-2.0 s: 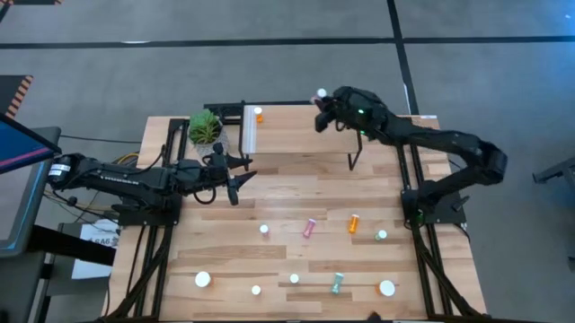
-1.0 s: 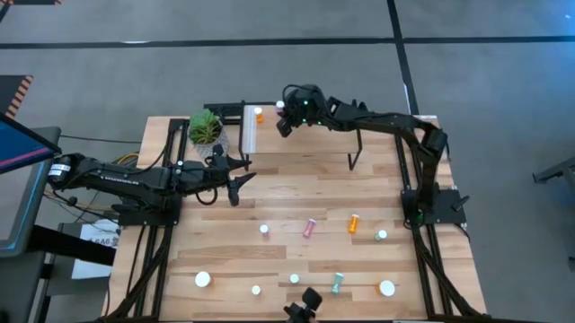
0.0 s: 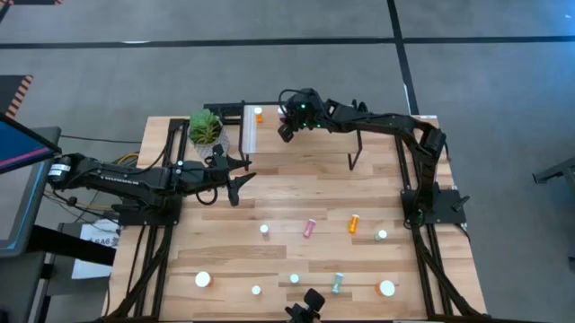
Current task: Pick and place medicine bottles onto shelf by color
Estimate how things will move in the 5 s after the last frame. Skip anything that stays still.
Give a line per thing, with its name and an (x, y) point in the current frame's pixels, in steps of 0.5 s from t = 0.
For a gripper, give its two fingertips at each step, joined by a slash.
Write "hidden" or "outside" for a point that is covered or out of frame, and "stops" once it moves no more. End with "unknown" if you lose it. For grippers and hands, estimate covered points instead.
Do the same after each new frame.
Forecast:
robot's left gripper: (252, 163)/(256, 173) (252, 163)/(256, 173) (252, 163)/(256, 173) (254, 174)/(257, 185) (265, 210)/(265, 221) (270, 228)/(268, 238) (268, 226)/(266, 239) (256, 261)/(251, 274) (261, 277)/(254, 289) (261, 282)/(254, 294) (260, 288)/(252, 299)
robot's right gripper: (280, 119)/(284, 115) (280, 121)/(284, 116) (285, 122)/(293, 113) (305, 137)/(313, 128) (320, 189)/(324, 179) (332, 205)/(336, 194) (343, 199)/(346, 190) stops

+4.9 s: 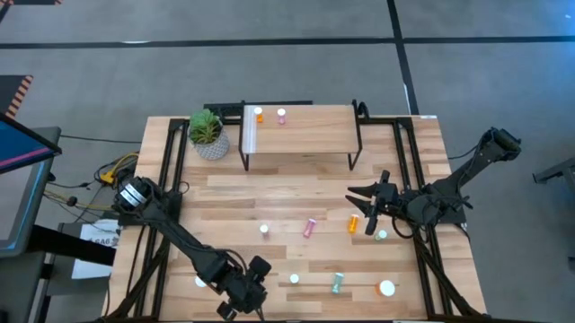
robot's left gripper: (261, 289)/(253, 300) (262, 283)/(254, 295) (260, 282)/(254, 294) (260, 283)/(257, 288) (266, 243)/(263, 249) (267, 150)/(268, 156) (260, 128)/(261, 133) (258, 123)/(260, 128) stops

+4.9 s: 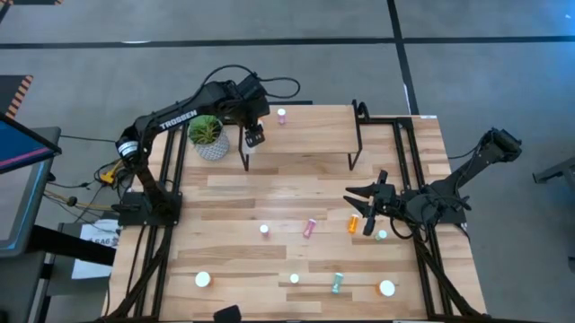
robot's left gripper: (256, 121)/(260, 132) (248, 105)/(254, 118) (257, 137)/(259, 147) (258, 168)/(259, 178) (262, 173)/(263, 183) (262, 174)/(263, 184) (249, 160)/(252, 169) stops
robot's right gripper: (344, 196)/(346, 188) (344, 196)/(346, 188) (343, 195)/(346, 187) (343, 193)/(346, 186) (339, 196)/(342, 191) (328, 205)/(332, 200) (334, 212)/(339, 208) (349, 221)/(355, 218) (351, 229)/(357, 226) stops

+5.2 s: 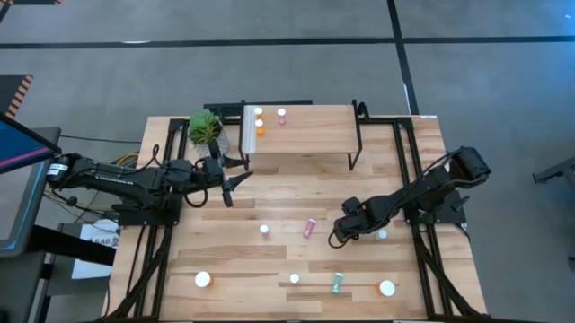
orange medicine bottle: hidden (337, 212) (320, 204) (306, 189) (304, 183) (305, 185) (304, 188) (304, 189) (294, 175) (280, 155) (267, 136)
robot's left gripper: (250, 162)/(253, 172) (250, 162)/(253, 171) (251, 162)/(253, 171) (264, 168)/(266, 177) (289, 168)/(290, 180) (301, 172)/(302, 190) (303, 176)/(303, 194) (303, 180)/(303, 190) (301, 182)/(301, 189) (278, 145)/(279, 152) (261, 128)/(263, 134)
robot's right gripper: (348, 232)/(356, 228) (343, 226)/(348, 223) (315, 211)/(318, 205) (303, 193)/(306, 186) (303, 189)/(305, 182) (304, 191)/(306, 183) (302, 197)/(303, 189) (302, 196)/(304, 189) (302, 197)/(304, 188) (304, 194)/(309, 180) (304, 195)/(309, 180)

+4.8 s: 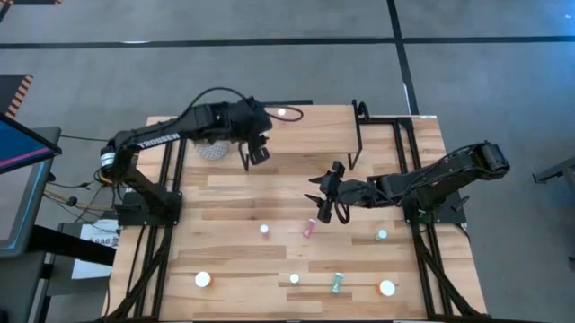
robot's left gripper: (263, 131)/(266, 137) (261, 134)/(264, 140) (262, 137)/(264, 143) (257, 131)/(259, 137) (258, 131)/(261, 137) (258, 136)/(260, 142) (260, 136)/(262, 142) (258, 134)/(262, 143) (264, 120)/(268, 130) (258, 151)/(261, 160) (261, 208)/(262, 216)

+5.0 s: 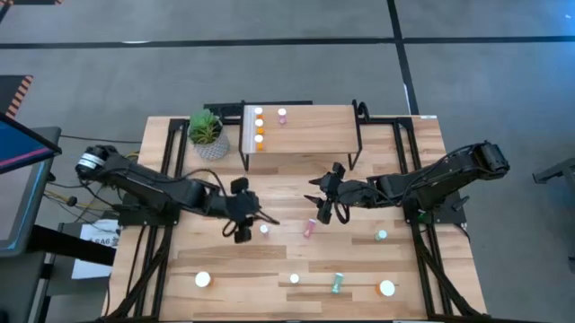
pink medicine bottle: (264, 231) (264, 231) (264, 231) (265, 230) hidden hidden (289, 130) (285, 123) stops
robot's left gripper: (261, 208)/(262, 216) (266, 224)/(266, 232) (265, 222)/(265, 233) (264, 222)/(264, 229) (275, 193)/(275, 199) (282, 133)/(284, 140) (285, 125)/(287, 130) (280, 120)/(283, 126) stops

